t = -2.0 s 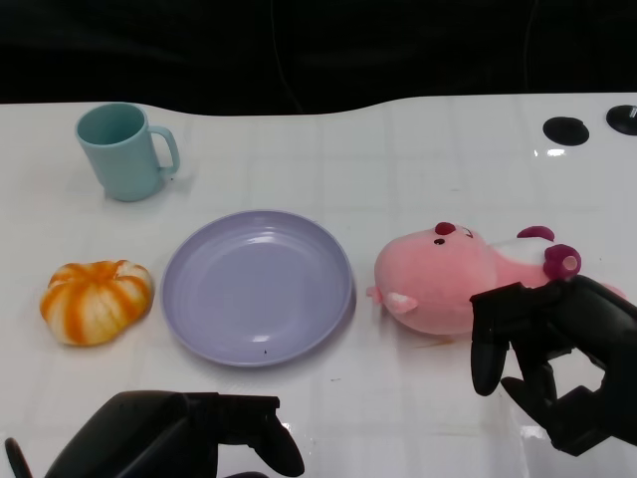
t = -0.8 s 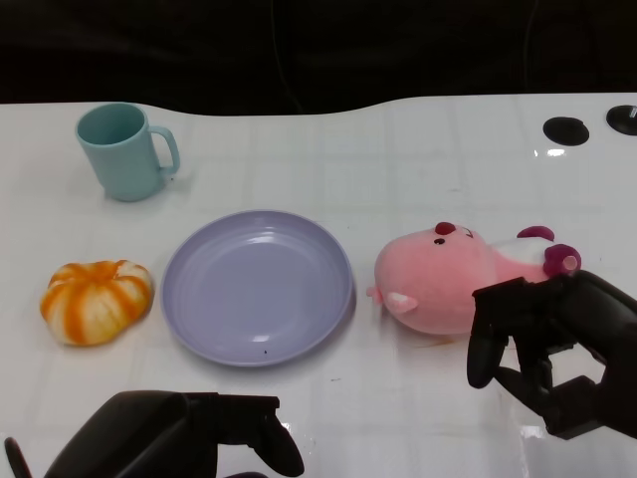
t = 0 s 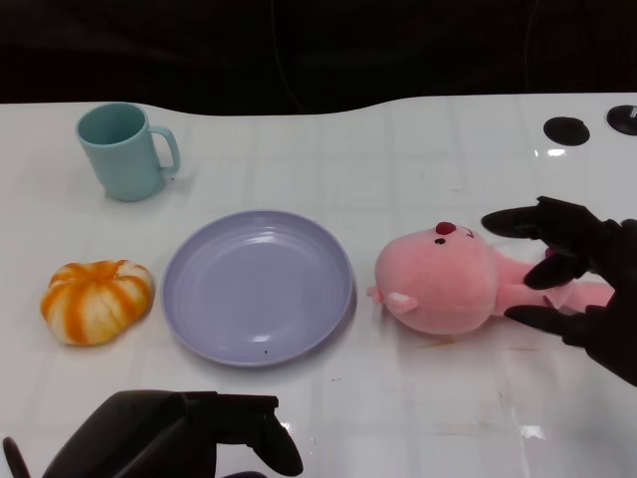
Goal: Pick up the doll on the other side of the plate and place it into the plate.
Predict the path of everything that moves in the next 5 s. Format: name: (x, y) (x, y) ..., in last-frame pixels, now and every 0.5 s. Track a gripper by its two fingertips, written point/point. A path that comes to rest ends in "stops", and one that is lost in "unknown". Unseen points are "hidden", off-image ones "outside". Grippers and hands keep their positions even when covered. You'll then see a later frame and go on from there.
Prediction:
pink plush doll: (476, 279) (476, 279) (476, 279) (478, 266) (480, 255) (475, 251) (468, 248) (457, 251) (441, 263) (432, 270) (436, 270)
left gripper: (265, 476)/(298, 471) (266, 476)/(300, 471) (268, 476)/(302, 472) (266, 476)/(301, 473) (263, 476)/(299, 475) (259, 476)/(294, 476) (255, 476)/(288, 476) stops
right gripper: (506, 313)/(484, 221) (517, 333)/(500, 211) (512, 324)/(497, 235) (497, 306)/(479, 229) (492, 288)/(481, 215) (483, 281)/(472, 209) (472, 277)/(461, 205) (465, 273)/(452, 206) (462, 272)/(449, 214) (461, 269)/(450, 219) (461, 265)/(456, 218)

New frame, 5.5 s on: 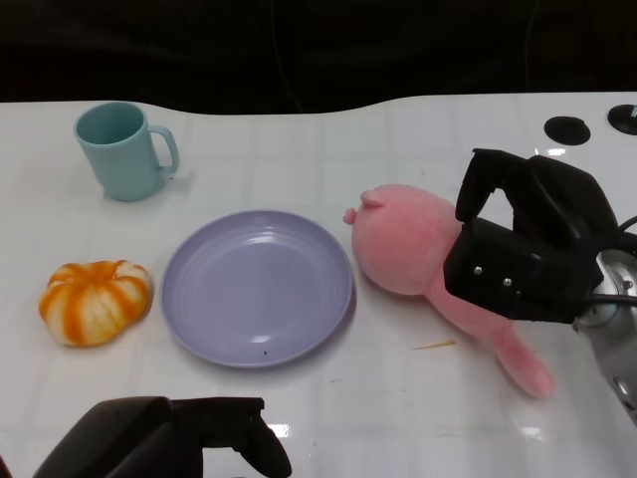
pink plush doll: (439, 270) (436, 275) (436, 275) (436, 272) (437, 270) (437, 267) (430, 255) (423, 243) (428, 228) (406, 202) (332, 173)
right gripper: (462, 261)/(463, 218) (456, 259)/(455, 199) (462, 253)/(478, 199) (459, 268)/(477, 215) (455, 283)/(476, 230) (452, 299)/(476, 246) (448, 285)/(468, 232) (444, 272)/(460, 218) (451, 256)/(462, 200) (439, 233)/(438, 173) (379, 212)/(370, 149)

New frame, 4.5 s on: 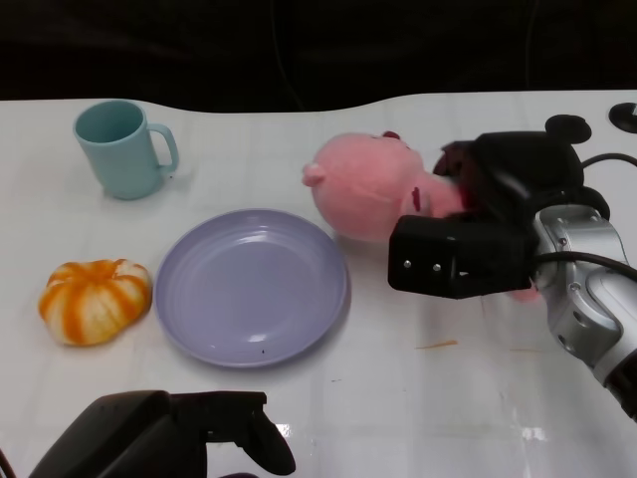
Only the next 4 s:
pink plush doll: (406, 202) (332, 173) (240, 197) (251, 253) (258, 284) stops
left gripper: (258, 476)/(291, 471) (258, 476)/(290, 469) (262, 474)/(293, 468) (261, 475)/(292, 469) (263, 473)/(293, 466) (266, 468)/(297, 460) (268, 469)/(299, 461) (265, 474)/(297, 467) (262, 476)/(295, 471)
right gripper: (439, 233)/(438, 173) (379, 212)/(370, 149) (295, 232)/(282, 167) (295, 258)/(269, 179) (310, 255)/(270, 163) (377, 276)/(334, 214) (436, 312)/(408, 301) (464, 335)/(442, 338) (477, 347)/(456, 353)

